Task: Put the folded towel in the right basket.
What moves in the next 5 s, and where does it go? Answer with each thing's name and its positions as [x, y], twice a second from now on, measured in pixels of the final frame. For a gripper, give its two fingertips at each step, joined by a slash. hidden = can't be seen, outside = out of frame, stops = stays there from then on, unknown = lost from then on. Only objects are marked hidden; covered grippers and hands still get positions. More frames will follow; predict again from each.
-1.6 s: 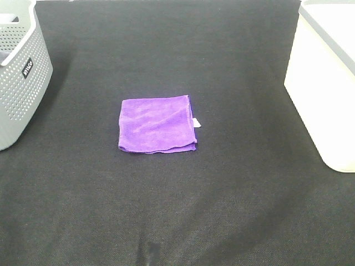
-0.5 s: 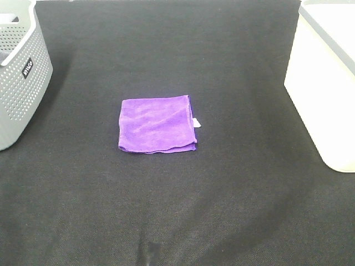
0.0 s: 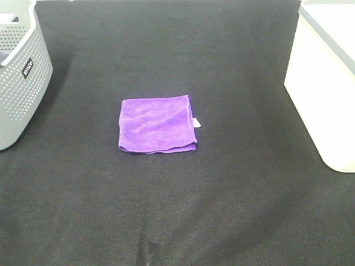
black robot gripper: outside outside outside outside outside outside [190, 59]/[230, 79] [181, 100]/[217, 115] [177, 110]/[210, 124] [147, 117]/[183, 125] [154, 127]/[169, 129]

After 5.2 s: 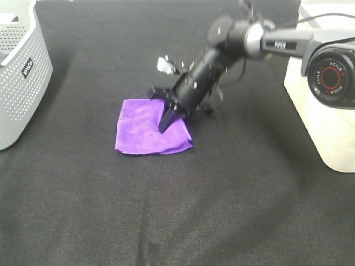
folded purple towel: [152, 127] [198, 19] [283, 32] [352, 42] hidden hidden hidden hidden hidden hidden hidden

